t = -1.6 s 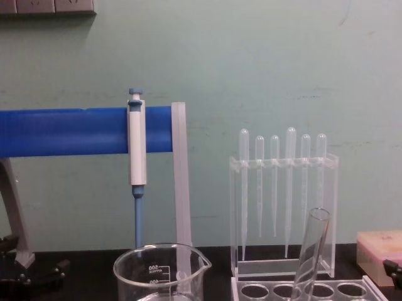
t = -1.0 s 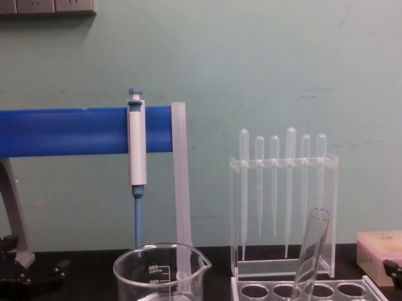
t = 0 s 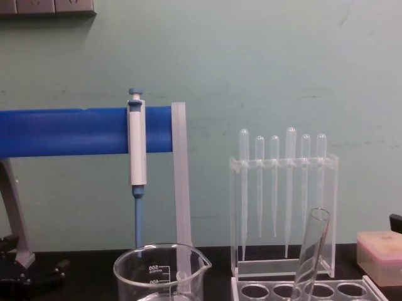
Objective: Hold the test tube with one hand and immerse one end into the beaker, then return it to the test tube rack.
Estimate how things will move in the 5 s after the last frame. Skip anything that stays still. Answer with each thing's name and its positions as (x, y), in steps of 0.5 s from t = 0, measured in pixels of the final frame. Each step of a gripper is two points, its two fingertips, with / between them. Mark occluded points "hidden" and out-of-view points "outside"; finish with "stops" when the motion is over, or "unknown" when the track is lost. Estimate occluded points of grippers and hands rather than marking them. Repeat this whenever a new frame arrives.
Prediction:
glass test tube: (307, 273) (307, 273) (307, 273) (307, 273) (307, 273) (307, 273) (308, 272) (309, 270) (302, 234) (294, 198) (264, 160)
robot's right gripper: (396, 222)/outside (398, 269)/outside (356, 289)/(356, 239) (311, 279)/(313, 233) (297, 272)/(300, 228) (295, 270)/(299, 230) (296, 258)/(298, 238) (299, 252)/(299, 242) (298, 229)/(298, 220) (291, 176)/(291, 169) (255, 112)/(256, 107)

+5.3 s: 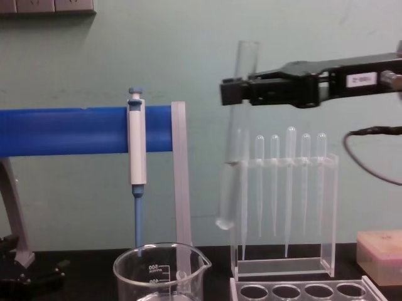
glass test tube: (237, 135) (195, 176) (168, 218) (168, 242) (167, 252) (165, 256) stops
robot's right gripper: (224, 96)/(225, 91) (171, 122)/(173, 117) (154, 183)/(157, 176) (154, 215)/(157, 207) (152, 229)/(155, 219) (150, 234)/(153, 224) stops

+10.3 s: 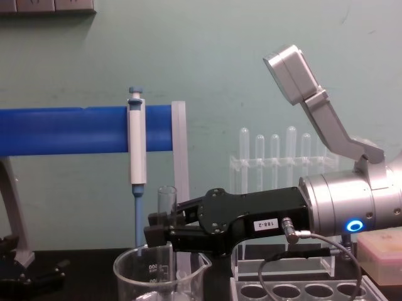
glass test tube: (166, 257) (166, 257) (166, 257) (166, 257) (166, 257) (166, 255) (168, 243) (169, 232) (173, 193) (195, 142) (231, 138)
robot's right gripper: (150, 235)/(153, 225) (150, 235)/(153, 225) (150, 235)/(153, 225) (150, 235)/(153, 225) (150, 235)/(153, 225) (150, 235)/(153, 225) (150, 235)/(153, 225) (154, 213)/(156, 203) (159, 164)/(161, 156) (177, 102)/(178, 95) (238, 93)/(238, 86)

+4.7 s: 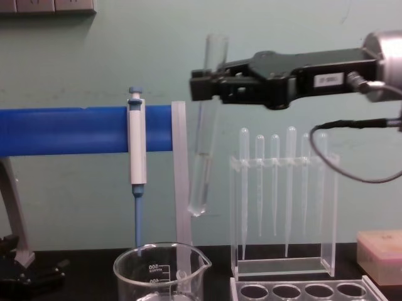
glass test tube: (207, 125) (246, 147) (285, 168) (307, 197) (315, 225) (310, 231) (305, 237) (304, 246) (302, 255) (301, 263) (301, 267)
robot's right gripper: (195, 91)/(196, 84) (260, 101)/(260, 93) (287, 126)/(286, 118) (298, 162)/(297, 154) (307, 190)/(306, 181) (303, 194)/(303, 185) (295, 201)/(295, 192) (293, 218)/(293, 209) (290, 235)/(289, 226) (288, 245)/(287, 235) (287, 244)/(286, 234)

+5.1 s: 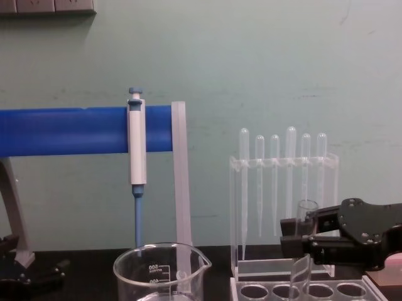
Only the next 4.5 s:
robot's right gripper: (286, 246)/(286, 232) (286, 257)/(285, 223) (279, 237)/(278, 195) (278, 154)/(290, 119) (354, 187)/(396, 165) (382, 240)/outside (374, 242)/outside stops

